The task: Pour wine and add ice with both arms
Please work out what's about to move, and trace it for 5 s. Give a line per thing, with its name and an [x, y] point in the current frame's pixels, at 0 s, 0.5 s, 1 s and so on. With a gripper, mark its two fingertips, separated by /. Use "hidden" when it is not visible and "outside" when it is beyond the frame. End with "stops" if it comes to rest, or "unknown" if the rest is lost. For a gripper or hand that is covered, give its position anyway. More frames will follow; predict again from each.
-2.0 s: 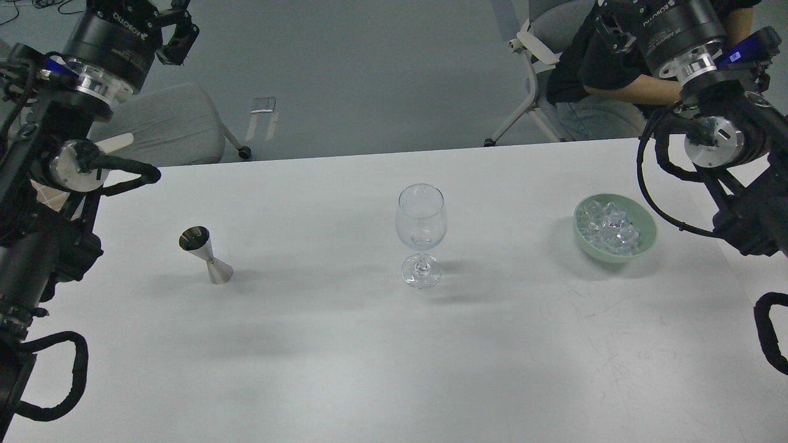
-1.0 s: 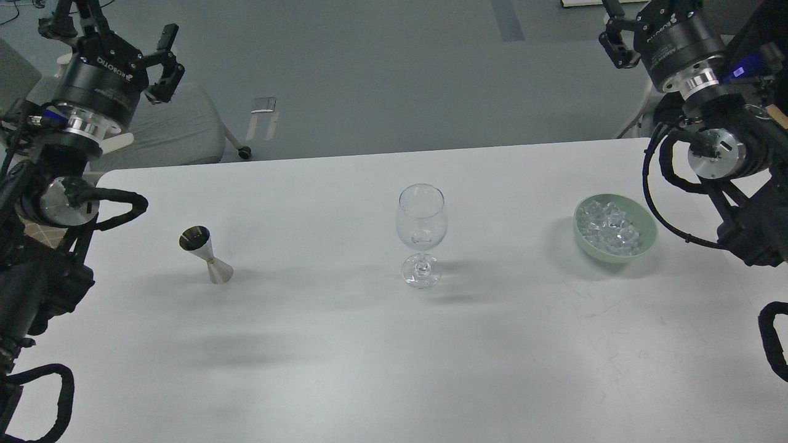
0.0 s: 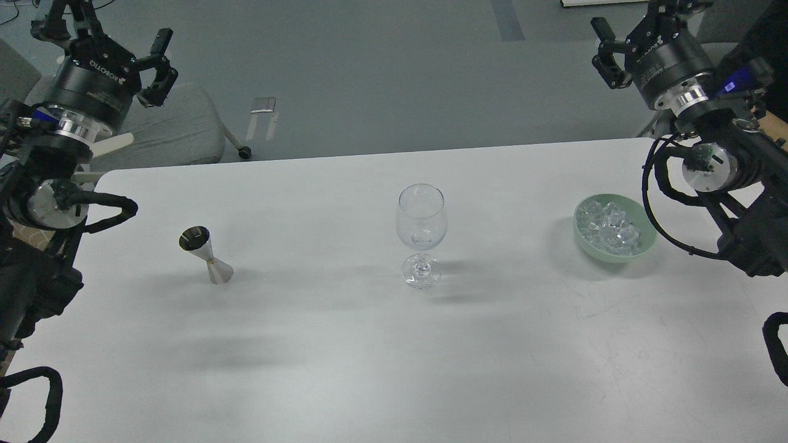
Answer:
robot's left gripper: outside/[163, 26] outside/[170, 32] outside/[174, 23] [69, 31]/[138, 83] [25, 193]/[101, 221] [102, 278]/[165, 294] [143, 277]/[198, 288] [162, 266]/[213, 276] [175, 251]/[225, 262] [198, 238]/[227, 245] [211, 236]/[219, 238]
robot's right gripper: outside/[597, 20] outside/[598, 20] outside/[598, 22] outside/[603, 23] outside/[597, 32] outside/[594, 36] outside/[594, 37] outside/[593, 39] outside/[585, 45] stops

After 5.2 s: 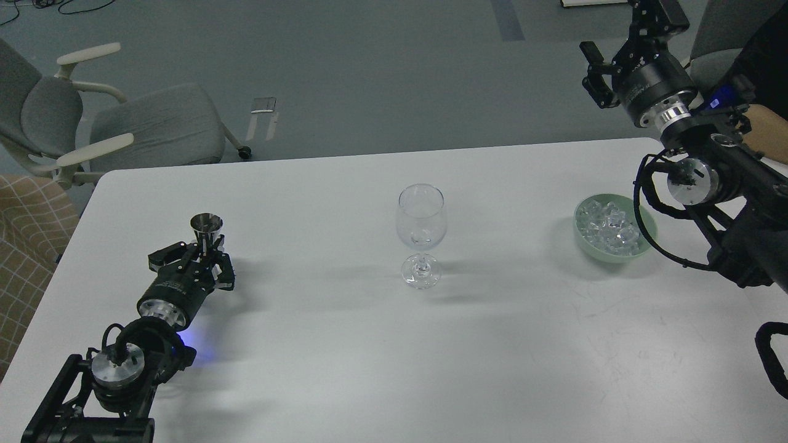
steel jigger: [211, 245] [213, 212] [250, 171] [308, 159] [353, 169] [370, 179] [377, 179] [381, 177] [376, 173] [371, 169] [369, 171]
robot's left gripper: [215, 235]/[215, 235] [219, 200]/[219, 200] [247, 155]/[247, 155] [316, 147]/[316, 147] [368, 157]/[368, 157] [381, 170]/[381, 170] [391, 164]/[391, 164] [389, 162]/[389, 162] [380, 158]/[380, 158] [372, 154]/[372, 154] [370, 152]/[370, 152]

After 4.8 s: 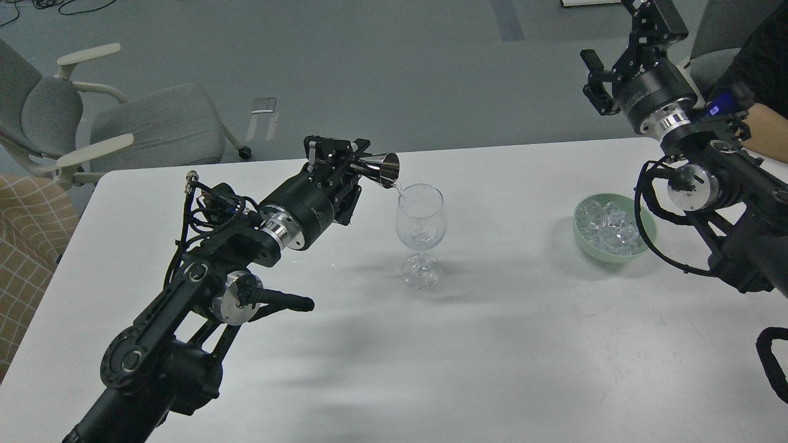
steel jigger: [367, 167] [368, 171] [366, 170] [339, 150] [259, 181] [229, 215] [227, 232] [228, 243] [224, 247] stops
robot's left gripper: [367, 147]/[367, 147] [367, 151]/[367, 151] [365, 146]/[365, 146] [355, 135]/[355, 135] [261, 165]/[263, 166] [229, 201]/[238, 206] [224, 216]/[239, 222] [224, 217]/[248, 229] [212, 217]/[252, 236] [205, 225]/[251, 248] [141, 254]/[187, 284]
robot's right gripper: outside/[586, 52] [622, 1]/[586, 54] [621, 6]/[585, 58] [621, 9]/[586, 61] [620, 9]/[584, 61] [620, 10]/[584, 62] [620, 12]/[585, 64] [613, 19]/[580, 70] [613, 20]/[580, 71] [617, 18]/[583, 69] [651, 15]/[615, 68]

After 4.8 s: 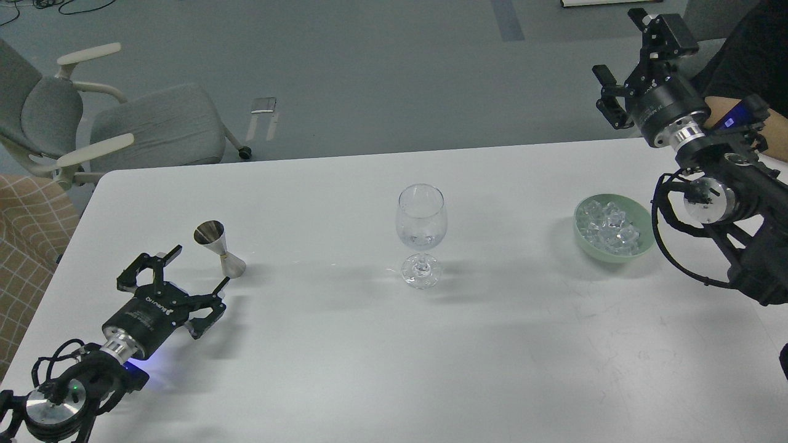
clear ice cube: [614, 218] [614, 218] [614, 218] [614, 218] [614, 218] [614, 218] [614, 218] [614, 218] [625, 198] [614, 127] [515, 127]
robot's left gripper: [189, 244]/[233, 272] [100, 224]/[152, 254] [97, 103]/[152, 145] [121, 59]/[170, 107] [118, 25]/[172, 75] [120, 10]/[176, 61] [121, 11]/[176, 61] [122, 12]/[177, 62] [120, 10]/[176, 61] [126, 12]/[181, 63] [134, 11]/[188, 62]
robot's right gripper: [629, 17]/[595, 69] [677, 20]/[644, 73] [689, 70]/[681, 114] [637, 155]/[673, 159] [612, 200]/[653, 193] [593, 213]/[629, 208] [600, 217]/[628, 214] [607, 219]/[616, 218] [616, 206]/[616, 206] [619, 132]/[620, 132] [521, 126]/[521, 126]

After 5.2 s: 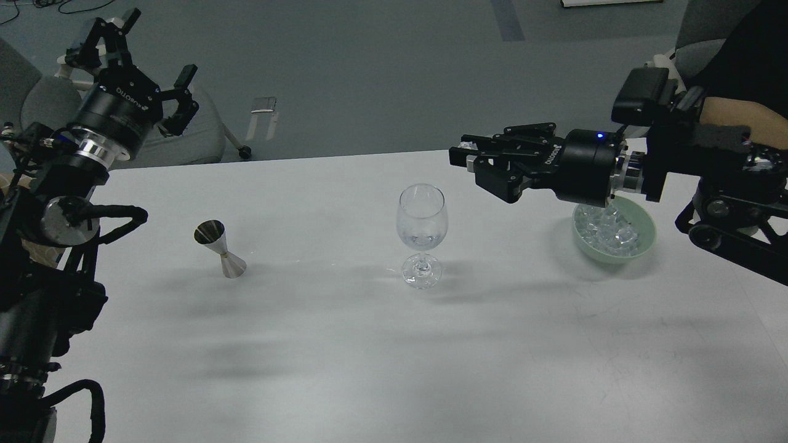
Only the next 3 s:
clear ice cube: [459, 149] [430, 168] [411, 179] [410, 194] [421, 233] stops
robot's left gripper: [135, 12]/[189, 63] [143, 17]/[195, 67] [144, 20]/[195, 71] [143, 18]/[194, 69] [137, 13]/[190, 65] [161, 16]/[206, 71] [138, 2]/[193, 53]
robot's right gripper: [460, 155]/[460, 155] [420, 181]/[421, 180] [404, 188]/[412, 179] [397, 198]/[412, 181] [399, 154]/[433, 128] [448, 2]/[480, 20] outside

